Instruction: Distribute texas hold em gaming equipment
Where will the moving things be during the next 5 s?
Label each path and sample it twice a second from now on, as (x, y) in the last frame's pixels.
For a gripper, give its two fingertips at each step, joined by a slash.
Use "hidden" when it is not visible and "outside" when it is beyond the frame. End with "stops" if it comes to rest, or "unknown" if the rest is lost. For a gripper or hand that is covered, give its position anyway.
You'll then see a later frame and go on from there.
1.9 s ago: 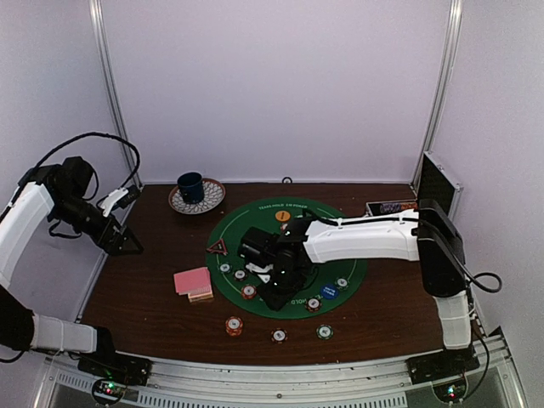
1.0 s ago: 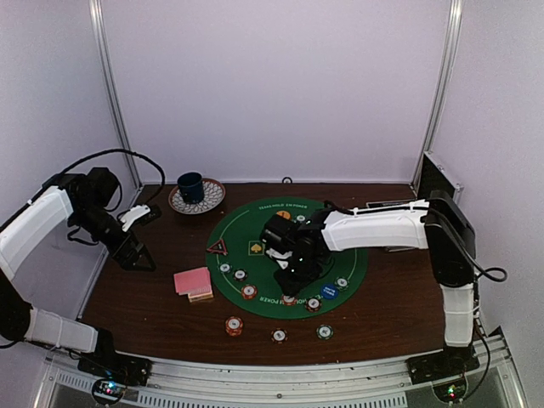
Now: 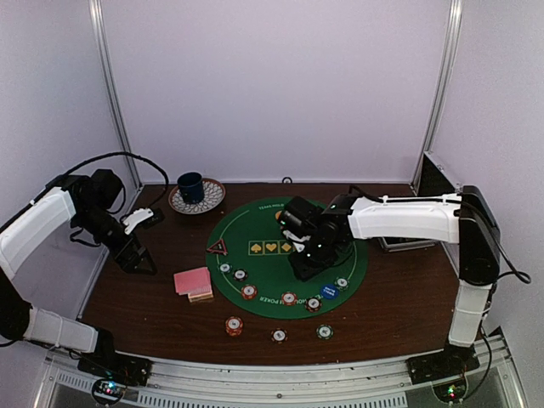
robot's left gripper: (144, 255)/(156, 272) (143, 255)/(156, 272) (142, 255)/(155, 273) (142, 254)/(155, 272) (141, 254)/(154, 272) (141, 253)/(154, 272) (155, 260)/(163, 283) (173, 267)/(175, 293) (179, 267)/(179, 294) stops
robot's right gripper: (299, 275)/(311, 269) (282, 295)/(294, 287) (280, 300)/(292, 292) (282, 299)/(296, 289) (288, 299)/(300, 291) (293, 302)/(308, 291) (274, 271)/(307, 255) (273, 260)/(308, 251) (276, 263)/(310, 255) stops

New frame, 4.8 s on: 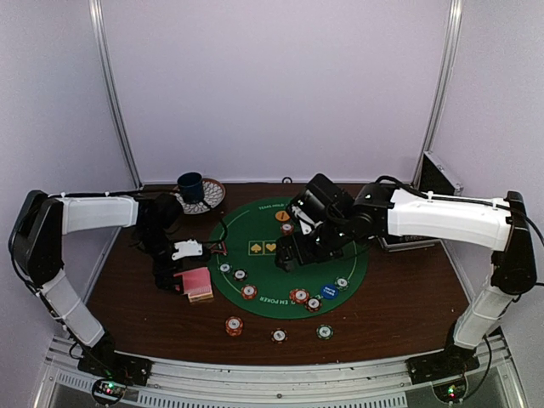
red-backed card deck: (192, 280) (192, 280) (192, 280) (192, 280) (192, 280) (194, 279) (195, 278) (195, 279) (195, 278) (195, 273) (200, 263)
red-backed playing card: (192, 279) (192, 279) (192, 279) (192, 279) (192, 279) (194, 277) (195, 277) (195, 277) (195, 276) (195, 271) (200, 261)
robot's left gripper: (181, 267)/(182, 293) (182, 268)/(183, 294) (184, 270)/(185, 295) (183, 273)/(185, 299) (184, 273)/(185, 300) (185, 275)/(185, 295) (185, 275)/(186, 294) (185, 275)/(186, 294) (184, 276)/(184, 294) (185, 269)/(185, 288) (190, 261)/(190, 281)
robot's right gripper: (277, 263)/(311, 255) (277, 262)/(312, 254) (279, 262)/(314, 255) (281, 264)/(315, 257) (284, 265)/(318, 258) (284, 266)/(318, 259) (284, 266)/(317, 260) (282, 265)/(314, 261) (278, 265)/(309, 262) (270, 261)/(299, 263) (238, 258)/(260, 270)

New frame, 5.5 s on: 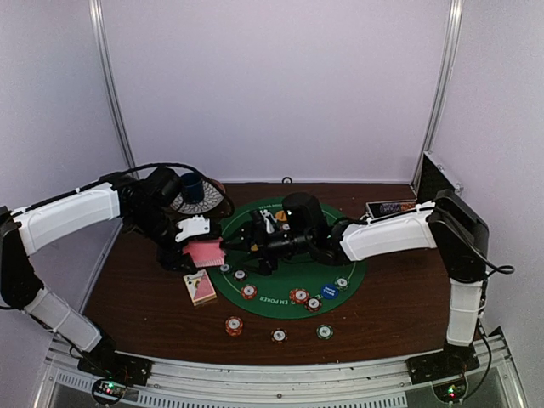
robot's left gripper: (195, 251)/(195, 272) (195, 252)/(195, 273) (197, 251)/(197, 272) (197, 251)/(197, 272) (197, 251)/(197, 272) (203, 246)/(201, 277) (210, 246)/(206, 271) stops
robot's right gripper: (221, 245)/(236, 264) (220, 243)/(230, 262) (213, 241)/(220, 257) (206, 247)/(211, 257) (204, 251)/(206, 255) (202, 253)/(204, 257) (200, 251)/(202, 255) (200, 251)/(203, 257) (200, 252)/(202, 256) (200, 252)/(202, 257) (202, 253)/(205, 260)

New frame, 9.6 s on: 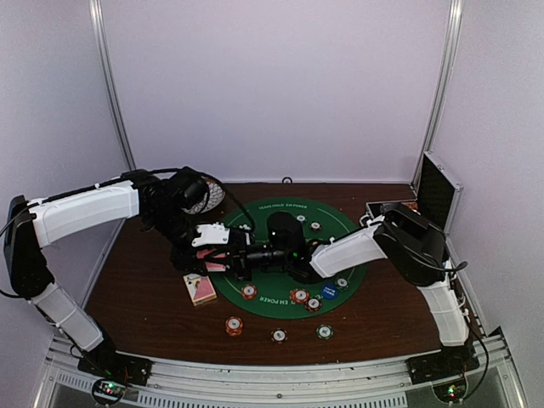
robot's right gripper: (206, 260)/(207, 264) (205, 258)/(206, 263) (205, 260)/(206, 264) (205, 261)/(207, 265) (204, 260)/(207, 266) (203, 261)/(210, 273) (202, 259)/(209, 271) (206, 259)/(213, 270) (210, 258)/(217, 268) (213, 256)/(220, 266) (215, 256)/(220, 263)

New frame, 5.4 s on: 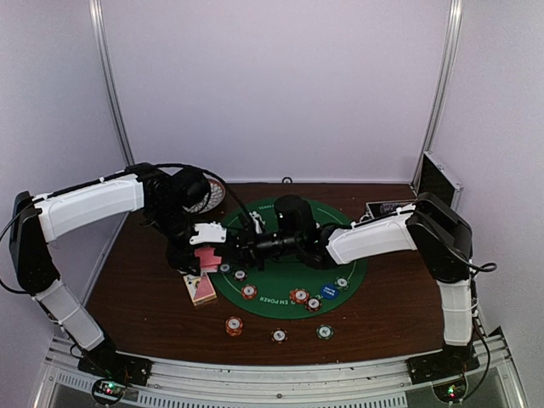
red-backed card deck: (207, 260) (202, 256) (196, 252) (187, 249) stops
red-backed playing card: (209, 256) (213, 252) (219, 246) (229, 235) (228, 241) (227, 248) (232, 260) stops
robot's left gripper: (200, 253)/(198, 274) (200, 250)/(198, 272) (194, 245)/(193, 266) (185, 241)/(185, 262) (184, 242)/(184, 263) (184, 243)/(184, 264) stops
robot's right gripper: (215, 253)/(217, 256) (221, 258)/(221, 258) (230, 247)/(230, 247) (242, 235)/(242, 235) (239, 240)/(239, 241) (236, 245)/(236, 245) (237, 250)/(246, 259) (241, 237)/(254, 248) (215, 241)/(227, 257) (202, 240)/(212, 257) (192, 243)/(200, 259)

